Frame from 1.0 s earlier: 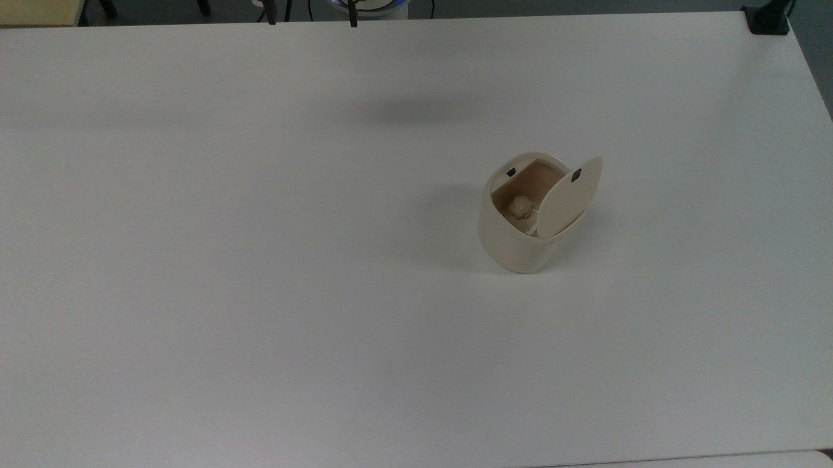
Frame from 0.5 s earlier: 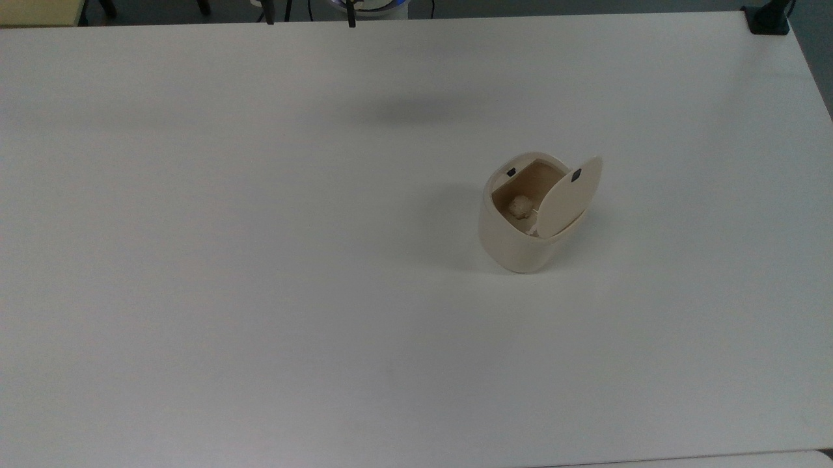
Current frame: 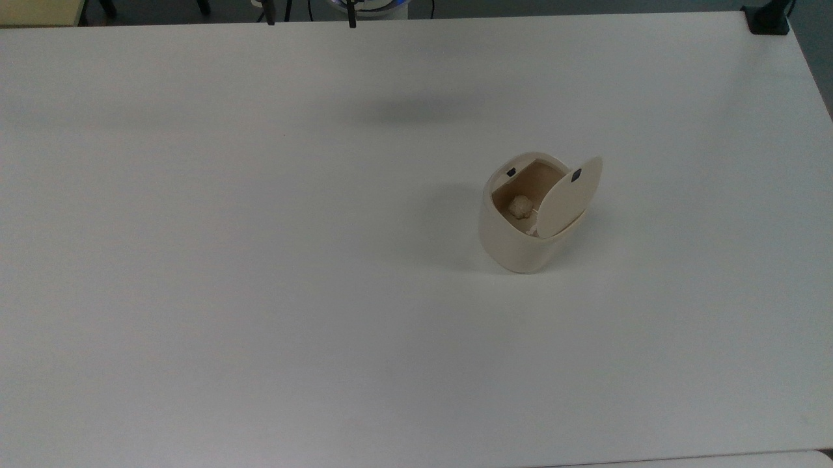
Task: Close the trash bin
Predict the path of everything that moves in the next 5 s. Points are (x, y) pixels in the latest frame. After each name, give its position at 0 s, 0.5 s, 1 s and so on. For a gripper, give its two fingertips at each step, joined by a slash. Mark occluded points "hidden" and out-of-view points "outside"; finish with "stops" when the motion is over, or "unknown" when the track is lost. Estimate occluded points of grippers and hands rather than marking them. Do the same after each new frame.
beige trash bin lid: (569, 199) (569, 199) (569, 199) (569, 199) (569, 199) (569, 199) (569, 199) (559, 194) (544, 191) (539, 196) (539, 196)
gripper: (277, 21)/(350, 24) (282, 24)/(346, 26) (314, 32)/(317, 32) (344, 70)/(345, 70) (472, 135)/(472, 135) (582, 186)/(583, 186) (602, 188)/(603, 188) (563, 176)/(564, 175) (529, 169)/(529, 169) (521, 185)/(522, 185) (502, 154)/(502, 153)

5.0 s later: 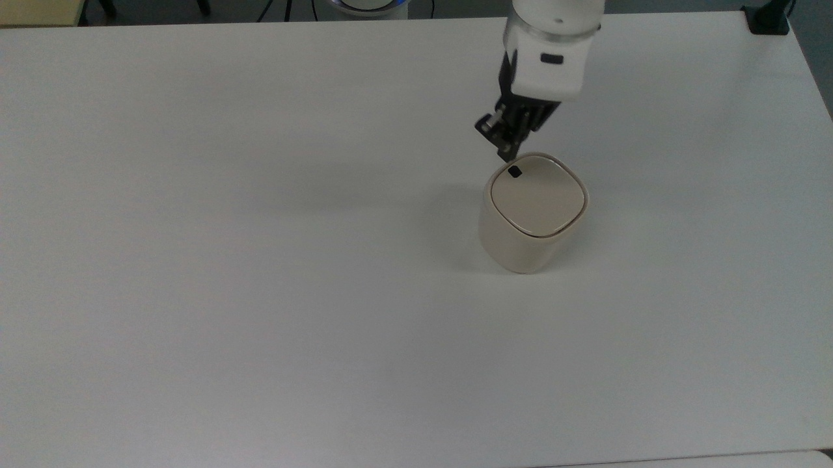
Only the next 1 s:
gripper: (507, 159)/(508, 159) (370, 76)/(371, 76) (313, 38)/(328, 39)

